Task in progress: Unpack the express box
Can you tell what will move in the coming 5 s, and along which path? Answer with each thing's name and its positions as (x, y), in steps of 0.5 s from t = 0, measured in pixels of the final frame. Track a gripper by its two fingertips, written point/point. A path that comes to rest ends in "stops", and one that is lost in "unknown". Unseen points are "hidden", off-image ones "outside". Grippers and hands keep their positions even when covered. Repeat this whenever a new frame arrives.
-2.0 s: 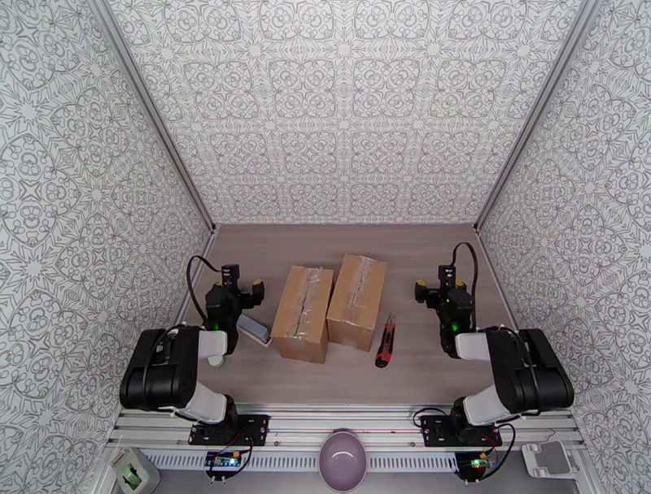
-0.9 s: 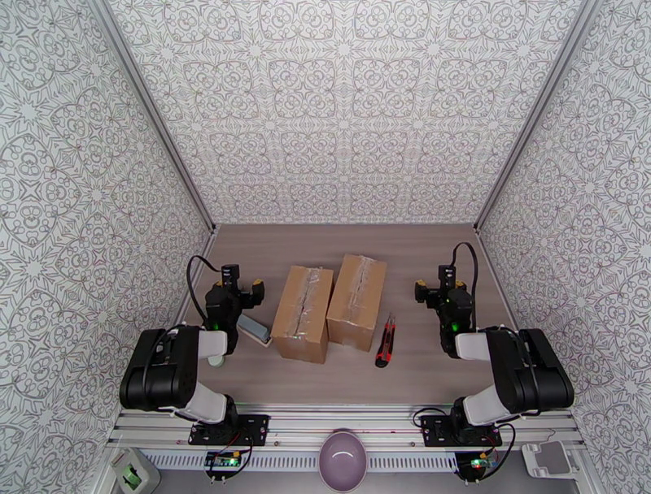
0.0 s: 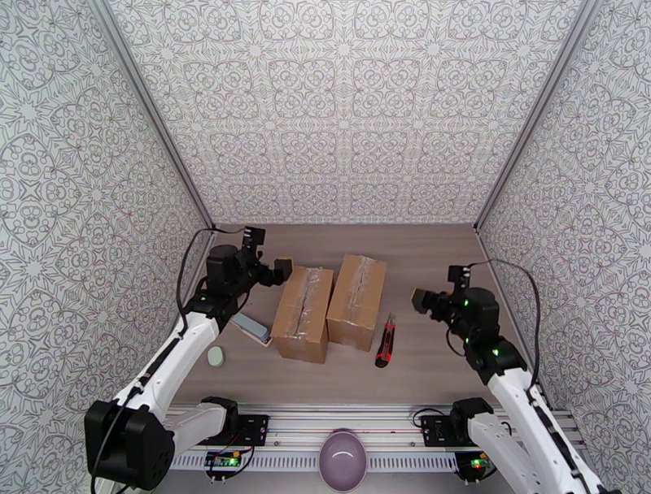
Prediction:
taped cardboard box: (357, 302) (357, 302) (357, 295) (360, 273) (366, 254) stops
red and black utility knife: (386, 343) (386, 343) (386, 343) (386, 343) (386, 343) (386, 343) (386, 343) (384, 342) (383, 342) (381, 335) (377, 305)
left gripper: (258, 251)/(290, 259) (282, 255)/(308, 268) (303, 252)/(329, 267) (306, 250)/(333, 263) (314, 249)/(341, 262) (324, 248)/(350, 262) (335, 248)/(359, 263) stops
right gripper: (413, 291)/(454, 295) (377, 337)/(407, 326) (364, 341)/(394, 333) (362, 306)/(396, 306) (371, 287)/(404, 288) (370, 310)/(403, 315) (369, 334)/(401, 341) (371, 339)/(396, 345) (373, 339)/(391, 343) (374, 334)/(386, 336) (372, 309)/(383, 309)

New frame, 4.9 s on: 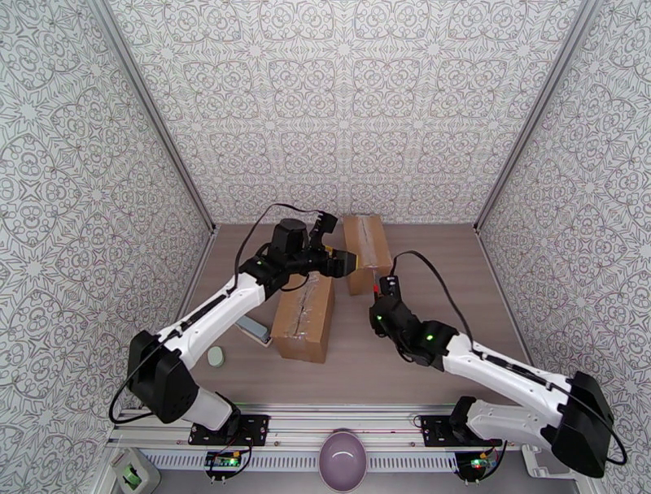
red and black utility knife: (378, 308) (372, 292) (366, 277) (361, 265) (362, 260) (356, 231) (365, 203) (374, 186) (381, 189) (385, 192) (387, 194)
left gripper: (335, 249)/(359, 261) (339, 249)/(359, 262) (342, 250)/(358, 264) (346, 251)/(358, 262) (352, 251)/(357, 258) (352, 218)/(357, 223) (359, 189)/(365, 192) (366, 172)/(371, 174) (372, 176)/(377, 178) (375, 178)/(380, 182) (377, 181)/(382, 184)
right gripper: (373, 312)/(384, 312) (368, 297)/(379, 295) (362, 282)/(374, 278) (356, 276)/(375, 265) (352, 278)/(384, 258) (378, 259)/(414, 253) (384, 233)/(405, 232) (383, 210)/(391, 213) (381, 196)/(395, 203) (380, 191)/(397, 200) (383, 189)/(397, 197)

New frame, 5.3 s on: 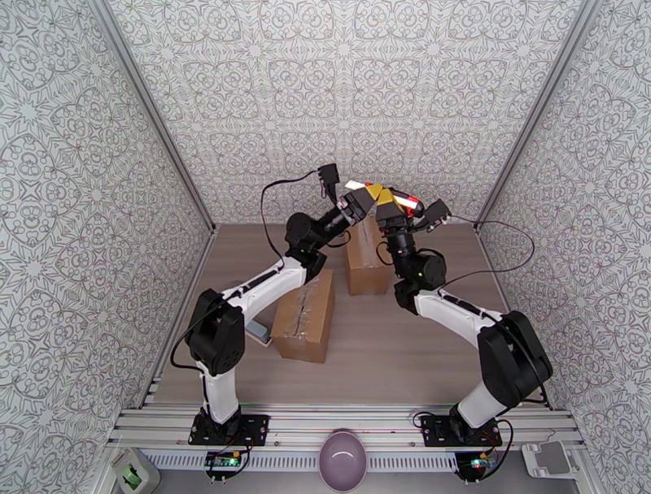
taped cardboard box: (303, 313) (303, 313) (303, 313) (303, 313) (303, 313) (303, 313) (303, 313) (303, 313) (305, 313) (315, 312) (321, 309)
red and black utility knife: (388, 196) (389, 196) (390, 194) (393, 192) (407, 197) (409, 209) (391, 231) (363, 263) (350, 283) (346, 282) (349, 274)
left gripper: (378, 183)/(384, 185) (378, 183)/(384, 185) (379, 181)/(384, 183) (376, 186)/(388, 189) (366, 204)/(379, 209) (325, 220)/(342, 227) (273, 264)/(292, 271) (264, 300)/(278, 305) (277, 307)/(284, 310) (291, 311)/(296, 314) (290, 308)/(302, 313)
right gripper: (386, 188)/(397, 195) (390, 184)/(396, 190) (392, 182)/(396, 188) (395, 181)/(399, 187) (407, 184)/(411, 190) (403, 199)/(408, 204) (382, 228)/(389, 232) (356, 265)/(365, 266) (346, 286)/(355, 284) (342, 285)/(351, 283) (345, 278)/(354, 277)

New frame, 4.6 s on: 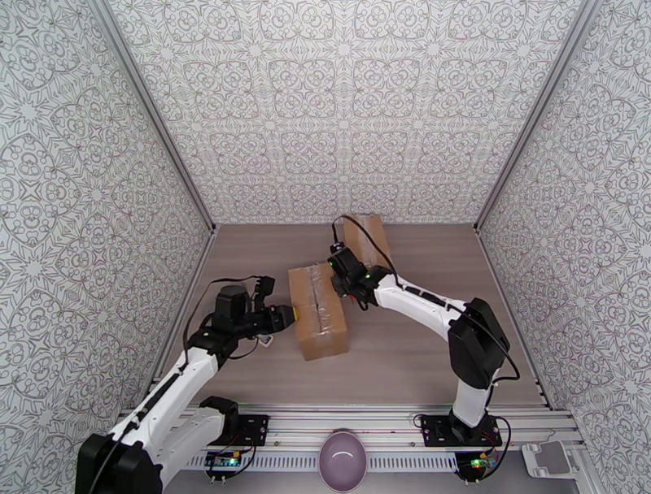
taped cardboard box: (318, 311) (322, 309) (324, 307) (324, 307) (325, 307) (325, 307) (326, 307) (327, 307) (328, 309) stops
red and black utility knife: (345, 281) (351, 271) (348, 260) (321, 245) (310, 251) (307, 254) (307, 254) (309, 254) (312, 257) stops
left gripper: (295, 312)/(300, 315) (289, 307)/(303, 313) (285, 305)/(308, 318) (289, 313)/(320, 343) (288, 312)/(320, 339) (290, 313)/(321, 341) (290, 313)/(322, 341) (291, 313)/(322, 341) (292, 314)/(323, 343) (297, 315)/(325, 346) (310, 312)/(331, 349)
right gripper: (341, 285)/(350, 283) (346, 276)/(355, 274) (343, 264)/(352, 263) (315, 244)/(324, 242) (303, 249)/(312, 246) (301, 251)/(310, 248) (301, 251)/(310, 248) (303, 251)/(312, 248) (306, 253)/(315, 251) stops

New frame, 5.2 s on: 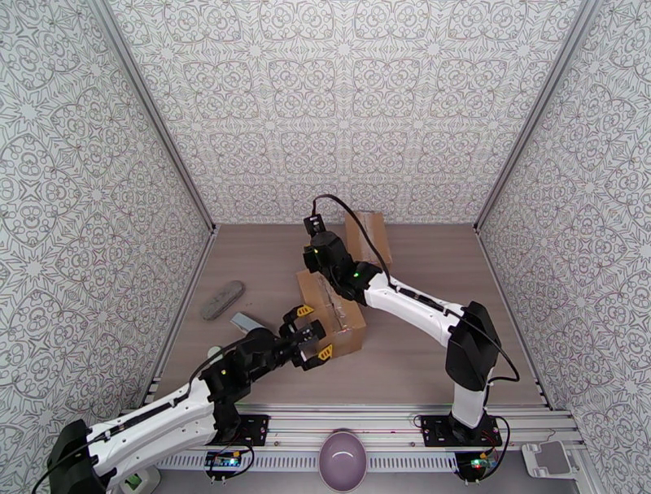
left gripper: (313, 309)/(333, 346) (323, 312)/(337, 347) (328, 315)/(339, 345) stops

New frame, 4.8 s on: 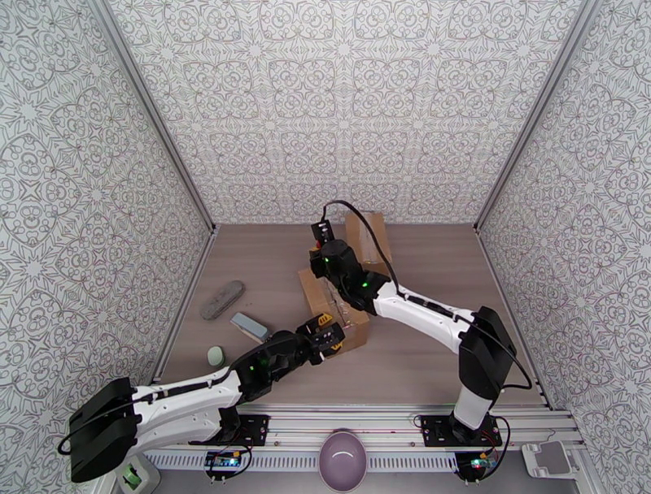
red and black utility knife: (321, 261) (324, 263) (329, 265) (331, 267) (334, 268) (337, 269) (337, 275) (337, 279) stops
left gripper: (332, 315)/(342, 343) (332, 314)/(342, 341) (332, 313)/(343, 338) (332, 313)/(344, 338) (332, 312)/(345, 338) (333, 312)/(346, 337) (331, 311)/(346, 334) (329, 309)/(345, 331) (329, 308)/(346, 329) stops
right gripper: (315, 258)/(324, 256) (318, 261)/(328, 259) (322, 263)/(332, 261) (325, 265)/(334, 263) (328, 267)/(337, 265) (330, 268)/(340, 267) (332, 276)/(341, 275) (332, 281)/(341, 280) (333, 281)/(342, 281) stops

